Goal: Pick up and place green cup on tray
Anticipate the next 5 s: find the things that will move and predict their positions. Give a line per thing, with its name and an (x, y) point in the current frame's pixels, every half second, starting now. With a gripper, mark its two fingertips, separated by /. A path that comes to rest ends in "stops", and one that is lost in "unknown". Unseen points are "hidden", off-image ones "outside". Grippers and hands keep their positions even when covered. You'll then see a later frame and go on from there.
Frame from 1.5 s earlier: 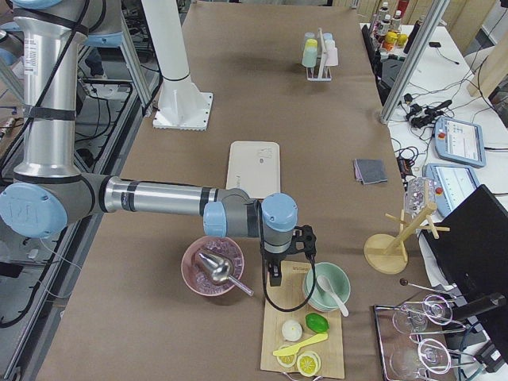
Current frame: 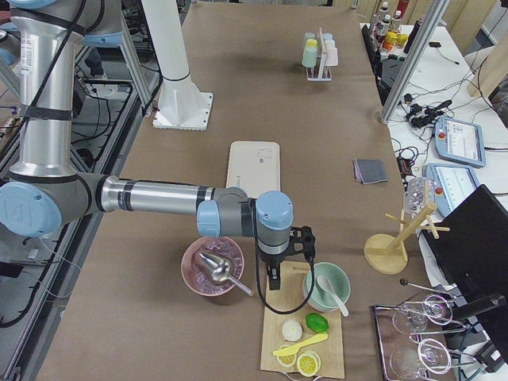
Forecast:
robot's left gripper: outside outside outside outside outside/(292, 4) (293, 8)/(284, 17) (286, 15)/(273, 25) (288, 34)/(273, 42) (294, 40)/(281, 43) (300, 47)/(290, 47) (304, 60)/(296, 55)
robot's right gripper: (271, 255)/(274, 284) (273, 252)/(276, 281) (277, 238)/(277, 265) (276, 214)/(277, 237) (276, 197)/(276, 219) (277, 189)/(275, 211) (278, 185)/(277, 204) (274, 187)/(273, 202) (272, 190)/(271, 200) stops

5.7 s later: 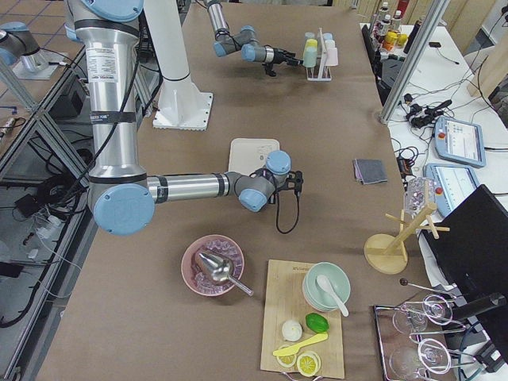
cream rectangular tray: (253, 166) (255, 164) (258, 162) (263, 146) (270, 126) (274, 112) (272, 109) (276, 109) (277, 110) stops
pale green cup: (310, 56) (310, 56) (310, 56) (310, 56) (310, 56) (310, 56) (310, 56) (310, 55) (311, 53) (312, 50) (314, 47)
robot's left gripper: (303, 61)/(296, 54) (305, 58)/(298, 51) (306, 58)/(299, 50) (308, 60)/(301, 51) (310, 58)/(304, 50) (312, 59)/(305, 51) (314, 58)/(306, 50) (314, 57)/(308, 51) (315, 55)/(310, 49) (316, 52)/(311, 46) (318, 48)/(312, 42)
robot's right gripper: (271, 194)/(271, 196) (271, 194)/(271, 195) (272, 192)/(272, 193) (282, 174)/(282, 175) (288, 148)/(288, 149) (287, 133)/(287, 134) (288, 130)/(288, 130) (292, 129)/(292, 130) (293, 131)/(293, 131) stops

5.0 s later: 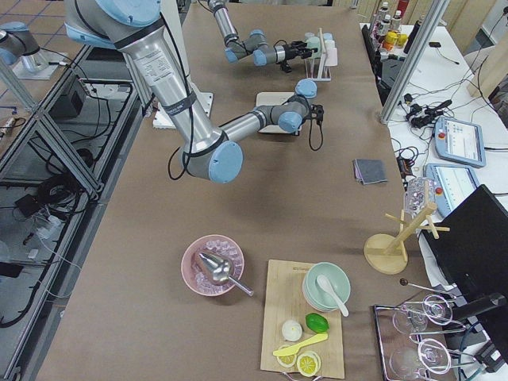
pale green cup: (314, 48) (316, 39) (319, 31) (321, 28) (319, 45) (313, 70) (307, 91) (299, 96) (290, 100) (285, 104) (282, 106)
robot's left gripper: (318, 48)/(312, 42) (319, 41)/(314, 36) (324, 26)/(319, 21) (325, 27)/(321, 25) (324, 47)/(318, 52) (321, 71)/(312, 81) (313, 89)/(303, 97) (302, 94)/(290, 100) (294, 101)/(282, 105) (289, 107)/(278, 109) (285, 110)/(275, 112)
robot's right gripper: (293, 133)/(293, 134) (292, 130)/(292, 138) (300, 127)/(299, 143) (308, 140)/(311, 158) (318, 176)/(324, 197) (310, 221)/(311, 248) (274, 243)/(270, 271) (261, 244)/(256, 272) stops

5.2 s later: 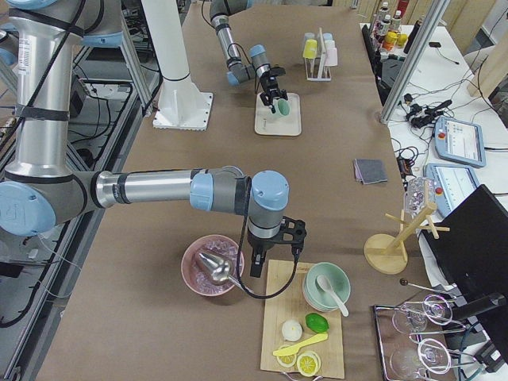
robot's left gripper: (285, 110)/(275, 113) (285, 110)/(274, 113) (286, 107)/(271, 111) (285, 103)/(270, 106) (286, 97)/(271, 100) (304, 84)/(289, 88) (327, 59)/(314, 67) (346, 27)/(338, 39) (336, 9)/(334, 19) outside outside

